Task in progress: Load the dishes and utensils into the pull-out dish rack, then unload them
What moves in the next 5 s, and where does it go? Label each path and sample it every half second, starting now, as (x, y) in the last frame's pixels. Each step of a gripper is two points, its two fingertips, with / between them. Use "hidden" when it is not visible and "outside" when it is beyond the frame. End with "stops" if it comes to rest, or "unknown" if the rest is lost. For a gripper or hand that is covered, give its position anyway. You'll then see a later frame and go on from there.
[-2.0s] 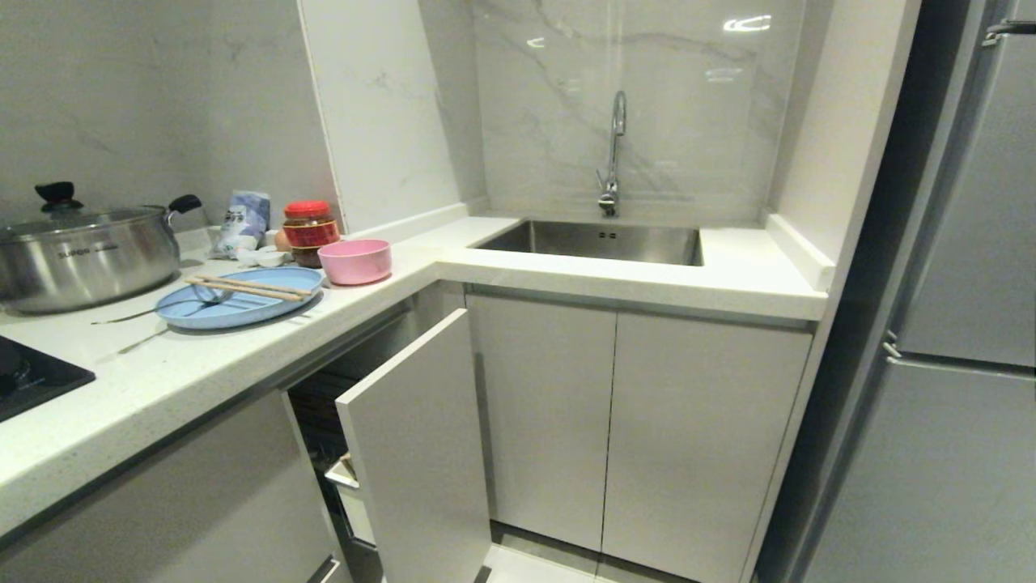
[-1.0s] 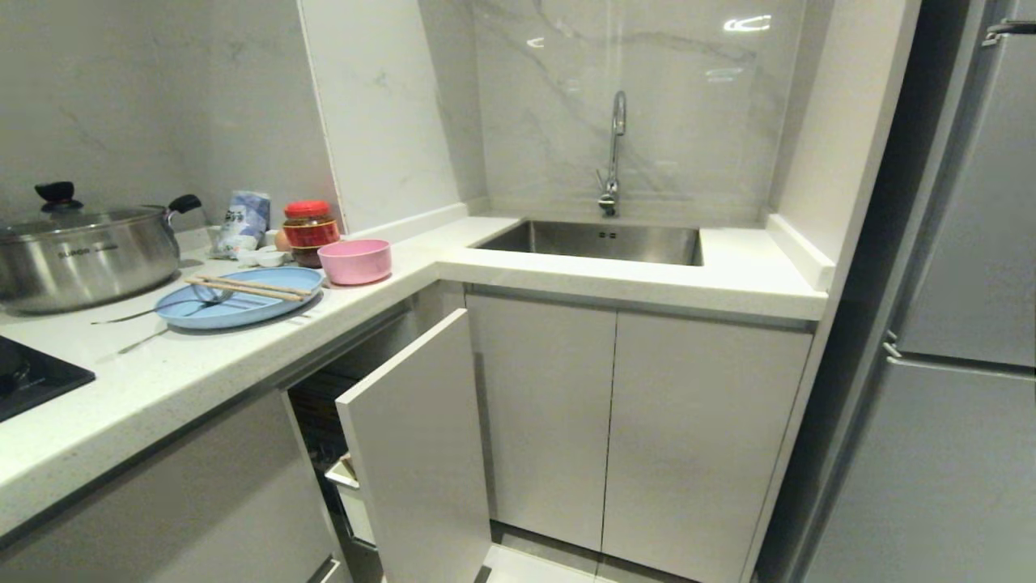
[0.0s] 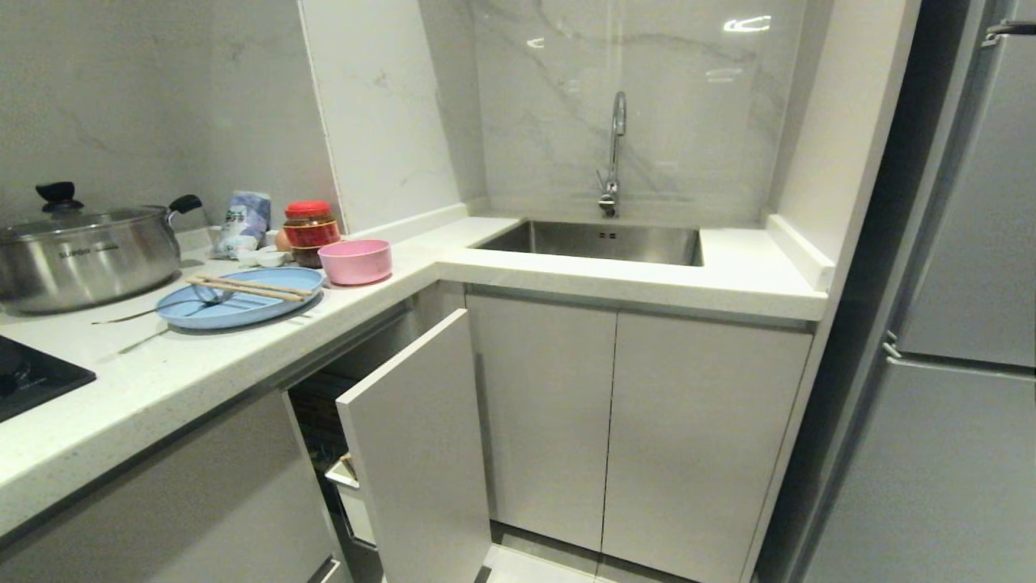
pull-out dish rack drawer: (385, 457) (385, 457) (385, 457) (385, 457) (385, 457) (385, 457) (385, 457) (385, 457) (385, 457) (400, 461) (421, 466)
robot's left gripper: outside outside outside (246, 224)/(247, 224) (319, 286)/(321, 286) (342, 314)/(343, 313) (359, 335)/(360, 335) (370, 356)/(371, 356) (381, 363)/(383, 363) (395, 376)/(397, 376) (416, 387)/(417, 387)

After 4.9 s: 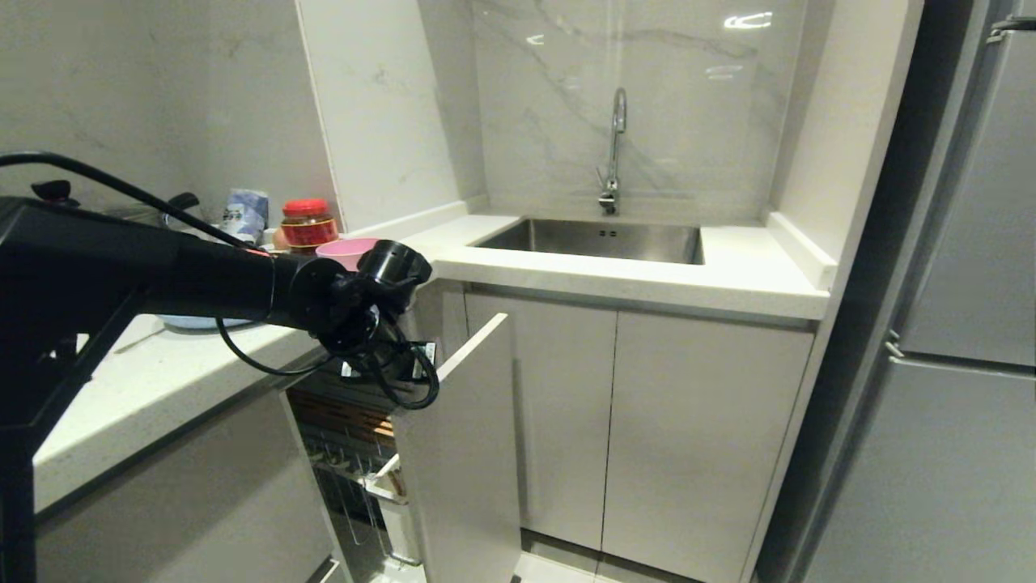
pull-out dish rack drawer: (416, 465) (433, 470) (452, 475) (462, 477) (473, 480) stops
robot's left gripper: (408, 383)/(409, 383) (439, 404)/(441, 405) (469, 414)/(470, 414) (496, 420)/(497, 420) (514, 435)/(516, 434) (517, 439)/(518, 439) (469, 363)/(470, 363) (247, 209)/(249, 208) outside outside outside

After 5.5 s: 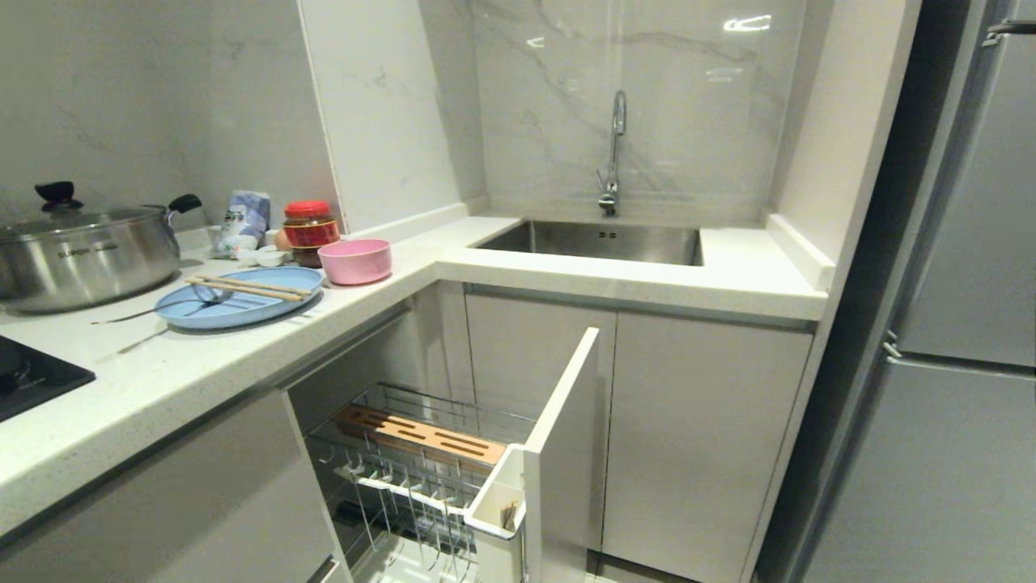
pull-out dish rack drawer: (477, 481) (477, 481) (477, 476) (472, 464) (467, 452) (461, 438) (456, 426) stops
pair of wooden chopsticks: (249, 288) (248, 288) (231, 279) (181, 259) (131, 239) (53, 222) (13, 219) stops

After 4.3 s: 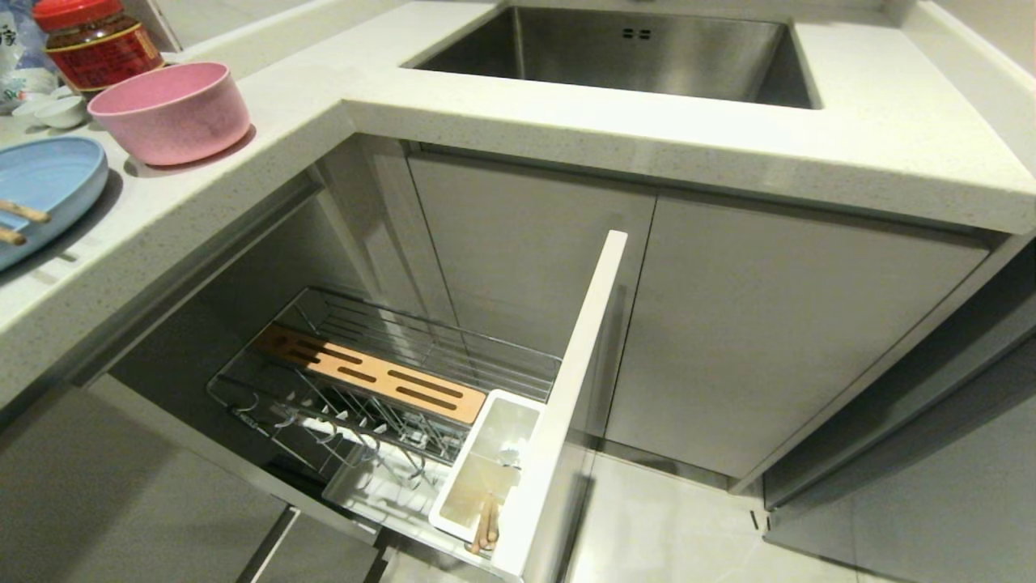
pair of wooden chopsticks: (5, 219) (5, 219) (5, 219) (5, 219) (5, 219) (5, 219) (5, 219) (5, 217) (4, 188) (2, 159) (2, 138)
robot's left gripper: outside outside outside outside outside outside/(0, 194) outside/(34, 201) outside/(53, 201) outside/(62, 205) outside/(32, 219) outside/(8, 229)

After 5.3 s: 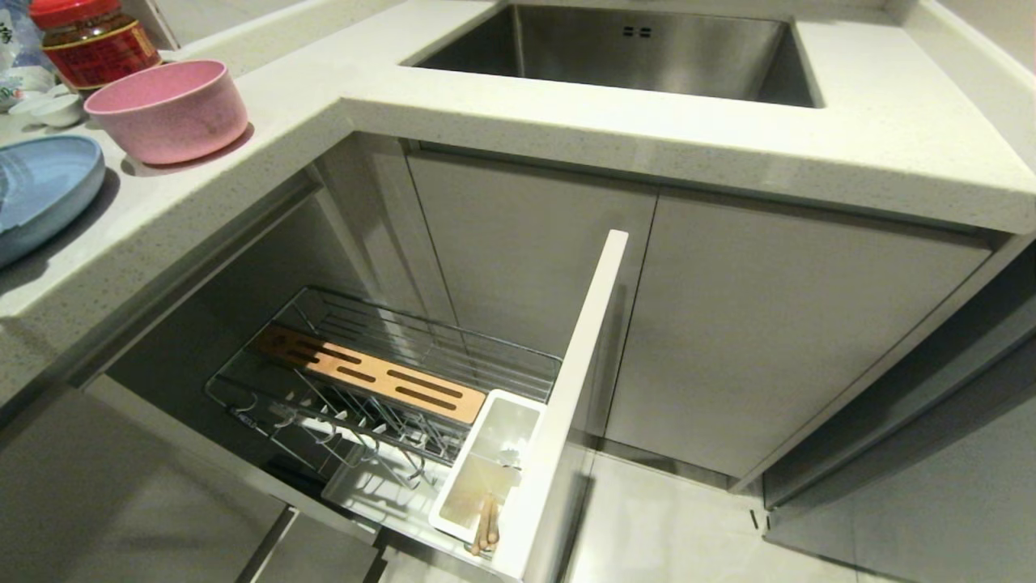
pair of wooden chopsticks: hidden hidden hidden hidden (197, 413) (246, 484) (291, 531) (334, 546) (377, 536) (410, 530) (424, 535)
robot's left gripper: outside outside outside (140, 324)/(148, 318) (188, 462)/(196, 467) (265, 506)/(275, 512) (271, 565)/(281, 574) outside (348, 567)/(358, 574) (385, 569)/(393, 576) (415, 553)/(424, 558)

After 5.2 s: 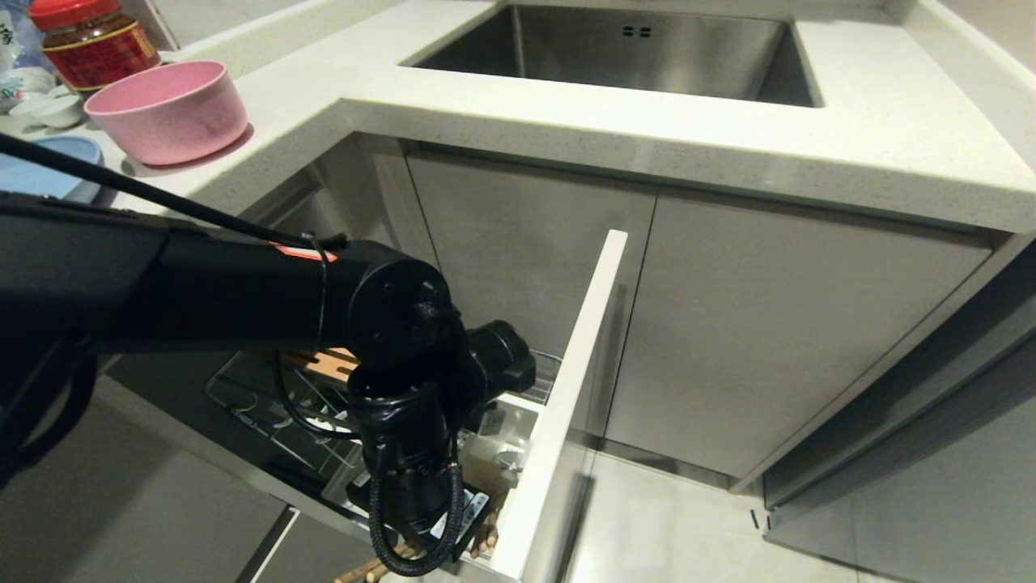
pair of wooden chopsticks: (424, 539) (435, 539) (448, 515) stops
robot's left gripper: (422, 554)/(431, 560) (430, 558)/(438, 564) (403, 542)/(456, 575) (378, 521)/(455, 568) (329, 472)/(348, 482) (215, 294)/(217, 294) outside outside stops

